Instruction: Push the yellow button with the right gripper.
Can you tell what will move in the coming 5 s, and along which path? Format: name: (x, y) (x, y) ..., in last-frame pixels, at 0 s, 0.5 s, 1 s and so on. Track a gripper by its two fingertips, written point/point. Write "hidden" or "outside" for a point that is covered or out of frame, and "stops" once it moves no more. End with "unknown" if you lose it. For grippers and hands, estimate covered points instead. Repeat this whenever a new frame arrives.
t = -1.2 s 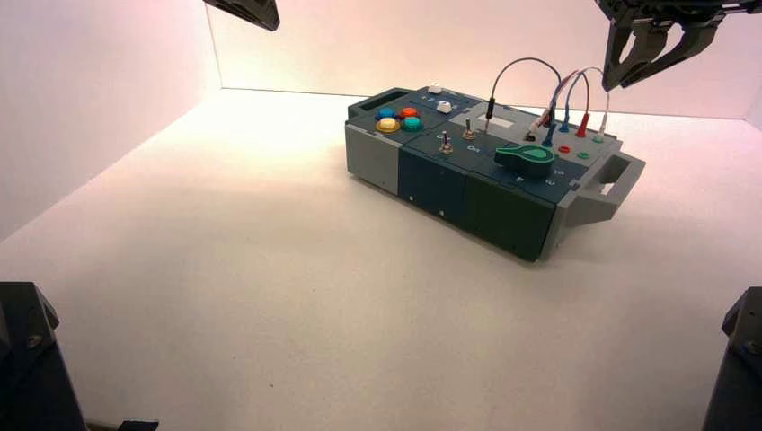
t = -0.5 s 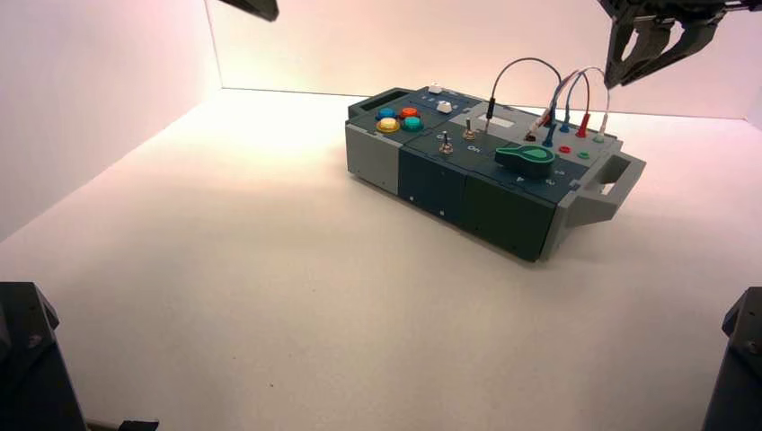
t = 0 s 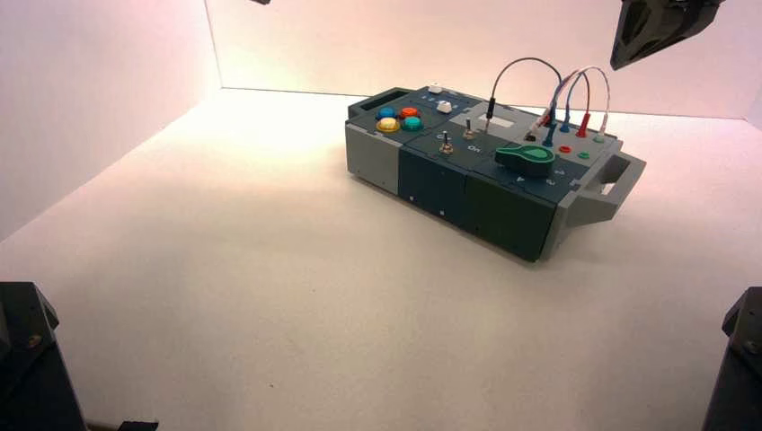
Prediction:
robot's left gripper: outside outside (265, 1)/(265, 1) outside outside outside outside outside outside stops
robot's right gripper: (623, 55)/(624, 55) (592, 28)/(593, 28) (591, 29)/(591, 29) (579, 45)/(580, 45) (509, 44)/(509, 44) (439, 66)/(440, 66) (402, 90)/(403, 90) (397, 94)/(397, 94) (393, 103)/(393, 103) (387, 113)/(387, 113) (389, 115)/(389, 115)

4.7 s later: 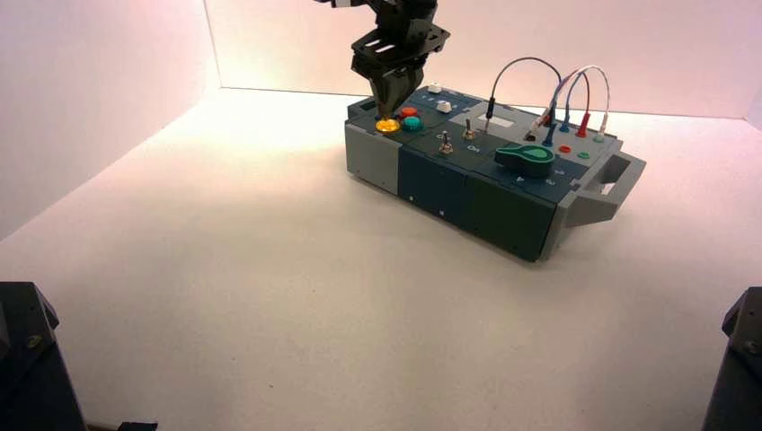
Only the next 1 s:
robot's right gripper: (387, 113)/(387, 113) (390, 114)/(391, 114) (402, 75)/(402, 75)

